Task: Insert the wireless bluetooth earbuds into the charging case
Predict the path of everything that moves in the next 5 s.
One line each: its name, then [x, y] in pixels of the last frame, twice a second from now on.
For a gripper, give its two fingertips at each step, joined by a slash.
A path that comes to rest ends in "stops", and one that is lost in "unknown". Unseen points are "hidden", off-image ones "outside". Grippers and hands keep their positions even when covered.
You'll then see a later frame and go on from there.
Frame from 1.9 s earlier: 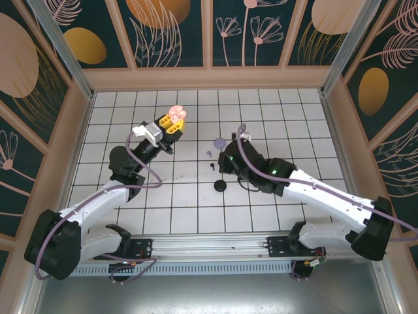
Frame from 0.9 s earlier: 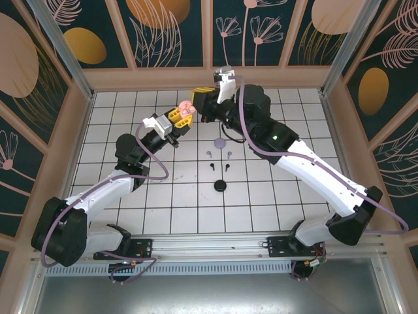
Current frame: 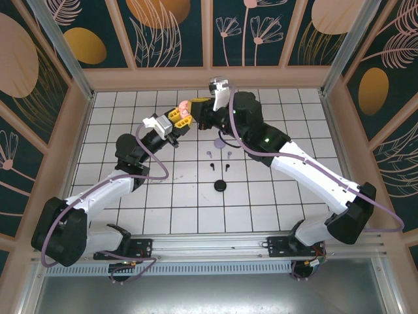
pink charging case: [185, 109] [185, 109] [185, 109] [186, 109] [186, 109] [188, 111] [191, 114] [195, 118] [195, 127] [189, 133] [184, 133]
robot's left gripper: [188, 111]/[191, 115] [187, 110]/[191, 115] [188, 110]/[191, 115] [188, 111]/[192, 116] [189, 112]/[192, 116] [189, 112]/[193, 117] [193, 117]/[197, 121] [196, 119]/[199, 123] [196, 127]/[199, 129] [191, 138]/[194, 137] [185, 134]/[188, 132]
robot's right gripper: [191, 103]/[193, 102] [190, 103]/[192, 103] [188, 107]/[189, 106] [189, 107]/[192, 106] [184, 105]/[195, 103] [198, 83]/[205, 82] [187, 91]/[187, 91] [210, 110]/[211, 110] [234, 138]/[239, 140] [231, 149]/[241, 152] [232, 149]/[242, 152]

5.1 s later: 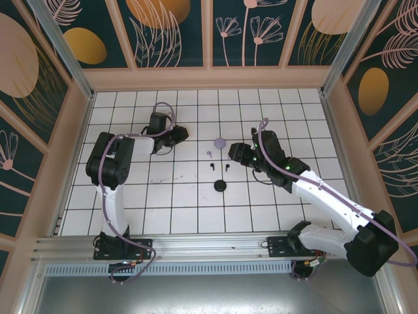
robot's left gripper: [184, 135]/[187, 134] [178, 135]/[183, 132] [167, 135]/[174, 131] [156, 121]/[164, 117] [152, 114]/[160, 110] [151, 111]/[161, 107] [148, 108]/[159, 103] [143, 110]/[156, 104] [134, 109]/[147, 102] [138, 108]/[150, 101] [169, 120]/[181, 119]
robot's right gripper: [232, 149]/[242, 152] [230, 150]/[243, 153] [229, 148]/[243, 152] [227, 153]/[242, 157] [218, 179]/[233, 178] [214, 181]/[229, 177] [213, 185]/[227, 181] [213, 186]/[225, 182] [214, 185]/[223, 183] [210, 177]/[218, 176] [220, 145]/[228, 147]

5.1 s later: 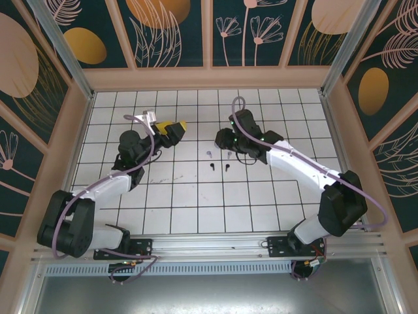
black charging case: hidden hidden hidden hidden hidden hidden hidden hidden [200, 121] [203, 126] [208, 134]
robot's left gripper: [171, 122]/[184, 122] [181, 127]/[190, 133] [193, 126]/[200, 132] [198, 121]/[203, 126] [200, 121]/[203, 124] [199, 118]/[201, 121] [196, 116]/[198, 118] [196, 116]/[197, 118] [197, 120]/[198, 121] [204, 131]/[205, 132] [208, 137]/[208, 138]
robot's right gripper: [220, 138]/[228, 141] [215, 115]/[222, 120] [207, 110]/[213, 116] [201, 113]/[207, 119] [197, 114]/[203, 120] [196, 111]/[202, 117] [195, 108]/[199, 115] [194, 108]/[199, 115] [213, 98]/[222, 110] [225, 133]/[239, 134] [216, 140]/[229, 137]

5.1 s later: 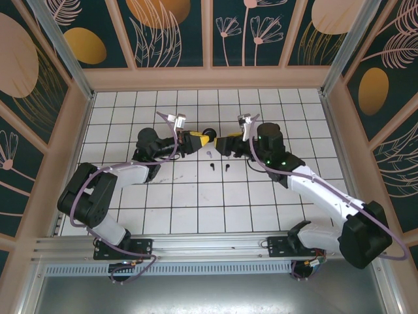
black charging case: [209, 135] [210, 135] [209, 135] [209, 135] [209, 134] [209, 133] [209, 131] [211, 129] [217, 126] [221, 125] [218, 124]
robot's left gripper: [208, 137]/[208, 138] [208, 137]/[209, 138] [208, 138]/[208, 139] [208, 138]/[208, 139] [208, 137]/[209, 139] [208, 137]/[209, 138] [208, 135]/[208, 137] [202, 126]/[207, 134] [183, 109]/[199, 120] [189, 98]/[206, 115] [199, 113]/[209, 131]
robot's right gripper: [215, 140]/[228, 136] [213, 137]/[223, 134] [225, 137]/[234, 137] [220, 139]/[226, 138] [215, 136]/[220, 135] [215, 135]/[219, 134] [213, 133]/[213, 133] [215, 129]/[215, 128] [222, 126]/[222, 126] [228, 124]/[228, 124] [226, 121]/[227, 121]

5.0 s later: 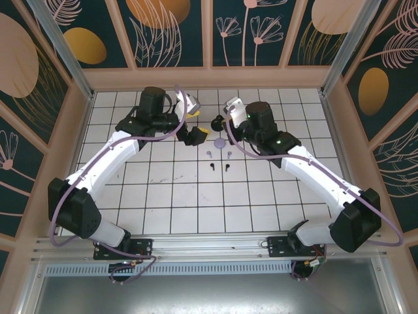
black charging case: [217, 124] [208, 133] [206, 135] [206, 134] [203, 132] [191, 121] [179, 111] [172, 106] [168, 105] stops
robot's left gripper: [199, 114]/[209, 132] [202, 129]/[207, 142] [204, 135]/[207, 144] [206, 138]/[207, 144] [207, 139]/[207, 142] [201, 128]/[203, 132] [182, 111]/[186, 115] [173, 105]/[177, 109] stops
robot's right gripper: [225, 121]/[225, 121] [216, 130]/[216, 129] [213, 134]/[213, 133] [211, 134]/[212, 133] [211, 134]/[213, 132] [232, 117]/[243, 112] [219, 149]/[229, 148] [209, 162]/[217, 161] [209, 164]/[215, 163] stops

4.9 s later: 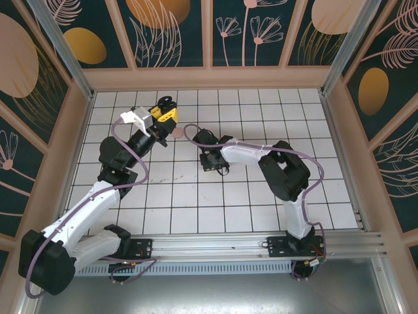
black charging case: [167, 105] [170, 111] [172, 121] [173, 121] [176, 122] [180, 121] stops
robot's left gripper: [171, 106]/[175, 109] [174, 112]/[178, 115] [176, 122]/[180, 125] [177, 121]/[180, 125] [179, 123]/[183, 127] [183, 122]/[187, 126] [184, 120]/[187, 124] [183, 121]/[187, 125] [184, 121]/[188, 126] stops
robot's right gripper: [210, 165]/[213, 165] [209, 164]/[211, 163] [205, 139]/[207, 139] [210, 124]/[212, 124] [209, 108]/[210, 108] [190, 102]/[192, 101] [178, 112]/[179, 111] [179, 117]/[180, 117] [179, 116]/[180, 116] [181, 117]/[182, 117] [184, 121]/[185, 120]

